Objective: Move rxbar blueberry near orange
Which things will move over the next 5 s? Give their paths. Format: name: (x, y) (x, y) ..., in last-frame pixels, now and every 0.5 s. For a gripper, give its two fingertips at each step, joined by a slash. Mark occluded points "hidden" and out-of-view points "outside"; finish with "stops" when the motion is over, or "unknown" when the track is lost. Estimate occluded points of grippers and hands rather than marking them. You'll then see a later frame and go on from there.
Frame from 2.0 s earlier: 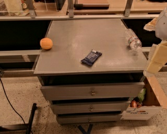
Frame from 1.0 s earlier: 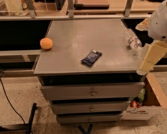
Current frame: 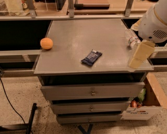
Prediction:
robot gripper with yellow fingers: (130, 70)/(131, 28) (122, 68)/(123, 30) (112, 67)/(114, 32) (105, 65)/(105, 33) (99, 66)/(100, 37) (95, 68)/(98, 40) (92, 69)/(95, 43) (91, 70)/(95, 44) (90, 71)/(93, 46) (89, 71)/(93, 48) (88, 70)/(92, 49)

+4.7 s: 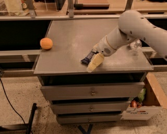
dark blue rxbar blueberry bar: (92, 58) (91, 58) (91, 58) (91, 57) (90, 57) (89, 56) (86, 51) (81, 45) (74, 42) (68, 44) (63, 45)
robot gripper with yellow fingers: (89, 71)/(93, 48) (88, 69)/(91, 50) (88, 67)/(90, 53) (88, 65)/(88, 55) (88, 64)/(87, 56) (87, 63)/(86, 54) (84, 57)/(83, 48) (80, 51)/(78, 41) (73, 48)/(71, 39) (67, 49)/(65, 40) (63, 50)/(61, 41)

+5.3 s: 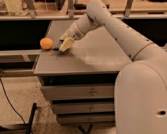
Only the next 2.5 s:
dark blue rxbar blueberry bar: (61, 46) (60, 46) (59, 46) (59, 47) (59, 48) (59, 48)
robot gripper with yellow fingers: (61, 51)/(59, 42) (60, 51)/(58, 42) (59, 51)/(57, 42) (60, 52)/(59, 38) (61, 53)/(60, 35) (62, 54)/(61, 33)

